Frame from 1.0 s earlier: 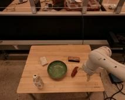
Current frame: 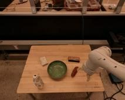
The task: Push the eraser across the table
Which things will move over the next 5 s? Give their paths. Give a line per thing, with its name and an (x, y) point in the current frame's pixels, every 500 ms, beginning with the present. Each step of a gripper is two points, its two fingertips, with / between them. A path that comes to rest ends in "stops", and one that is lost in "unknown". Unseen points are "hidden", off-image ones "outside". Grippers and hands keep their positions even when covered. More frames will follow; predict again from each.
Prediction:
robot's right gripper: (87, 79)/(77, 69) (87, 79)/(77, 69) (87, 79)/(78, 69) (86, 70)/(81, 66) (82, 63)/(81, 63) (80, 64)/(80, 63) (79, 63)/(78, 63) (79, 64)/(78, 63) (81, 61)/(81, 60) (81, 60)/(81, 59) (79, 59)/(79, 59)

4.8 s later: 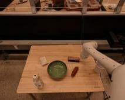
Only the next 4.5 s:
orange and black eraser: (74, 59) (72, 58) (69, 58) (66, 57) (62, 57) (58, 58) (54, 58) (47, 59) (42, 61) (40, 61)
white rectangular block: (44, 61) (44, 61) (44, 61) (44, 61) (44, 61) (44, 61) (44, 61) (38, 62) (33, 63) (31, 64)
robot's right gripper: (80, 59)/(80, 58) (78, 59)/(78, 59) (75, 59)/(75, 58) (72, 57)/(72, 57) (68, 57)/(68, 56) (65, 57)/(64, 56) (59, 57)/(59, 56) (53, 57)/(53, 56) (46, 59)/(46, 59) (47, 59)/(47, 58)

